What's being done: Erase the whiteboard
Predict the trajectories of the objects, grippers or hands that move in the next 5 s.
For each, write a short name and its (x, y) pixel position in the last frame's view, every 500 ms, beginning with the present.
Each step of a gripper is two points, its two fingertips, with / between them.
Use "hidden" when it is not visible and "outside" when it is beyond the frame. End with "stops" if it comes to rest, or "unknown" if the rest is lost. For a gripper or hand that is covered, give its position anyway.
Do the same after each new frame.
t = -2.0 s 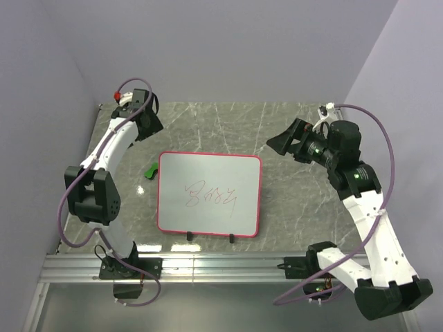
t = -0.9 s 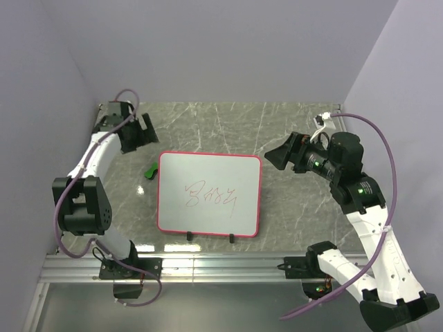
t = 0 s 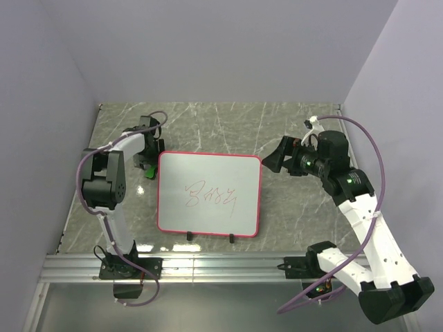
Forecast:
green eraser: (152, 171) (151, 172) (150, 172) (151, 171) (152, 162) (149, 141) (154, 150) (178, 149) (223, 194) (226, 198) (209, 198)
robot's left gripper: (144, 168)/(161, 167) (143, 168)/(159, 166) (144, 172)/(157, 171) (153, 171)/(153, 171) (153, 157)/(154, 156) (150, 142)/(151, 142) (153, 151)/(154, 151) (179, 148)/(180, 148) (224, 194)/(225, 194) (228, 198)/(229, 198) (206, 197)/(207, 197)
robot's right gripper: (263, 161)/(282, 163) (263, 163)/(283, 165) (262, 170)/(281, 173) (261, 170)/(281, 173) (256, 166)/(273, 169) (252, 163)/(259, 165) (250, 160)/(250, 160) (249, 158)/(249, 159) (252, 163)/(252, 164) (254, 168)/(254, 168) (253, 168)/(253, 168)

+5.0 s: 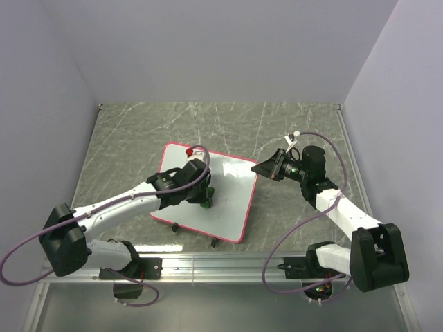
red-framed whiteboard: (204, 192) (206, 192) (205, 191) (205, 189) (206, 189) (205, 190) (205, 189) (206, 187) (206, 185) stops
green eraser: (208, 197) (226, 214) (217, 206) (233, 202) (232, 202) (220, 209) (219, 225) (203, 203) (179, 192) (182, 194) (193, 201)
robot's left gripper: (208, 197)/(208, 197) (226, 213)/(227, 213) (221, 208)/(222, 208) (222, 199)/(223, 199) (240, 201)/(241, 201) (215, 206)/(216, 206) (222, 227)/(223, 228) (205, 200)/(206, 200) (173, 192)/(174, 192) (180, 192)/(181, 192) (193, 199)/(194, 199)

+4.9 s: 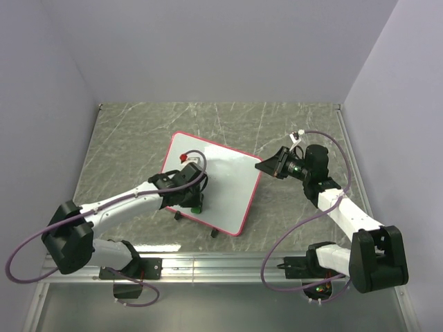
red-framed whiteboard: (208, 183) (208, 182) (208, 180) (208, 180) (209, 179) (209, 179) (209, 179) (209, 179) (209, 178) (212, 176) (212, 173)
green eraser: (197, 203) (173, 184) (183, 173) (173, 165) (215, 172) (204, 172) (191, 171) (193, 167) (185, 166) (197, 168) (196, 164)
robot's left gripper: (197, 202)/(198, 202) (176, 183)/(177, 183) (203, 181)/(204, 182) (170, 163)/(170, 163) (217, 172)/(217, 172) (195, 172)/(196, 172) (176, 173)/(177, 173) (208, 168)/(209, 168) (174, 166)/(174, 166) (207, 168)/(208, 168) (201, 164)/(202, 164)

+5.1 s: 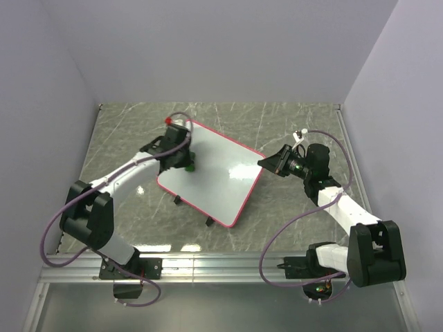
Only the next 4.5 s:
green eraser: (190, 162) (174, 160) (212, 154) (182, 151) (166, 148) (129, 181) (138, 183) stops
robot's left gripper: (191, 162)/(192, 162) (176, 160)/(176, 160) (214, 154)/(215, 154) (183, 152)/(184, 151) (169, 148)/(170, 148) (127, 180)/(128, 180) (124, 186)/(139, 179) (120, 167)/(141, 155) (139, 129)/(161, 119) (147, 123)/(169, 115)
robot's right gripper: (259, 163)/(260, 163) (257, 163)/(259, 164) (259, 163)/(260, 164) (259, 164)/(260, 164) (258, 165)/(259, 165) (255, 166)/(267, 171) (260, 165)/(275, 170) (271, 151)/(288, 155) (284, 143)/(303, 144) (286, 149)/(306, 150)

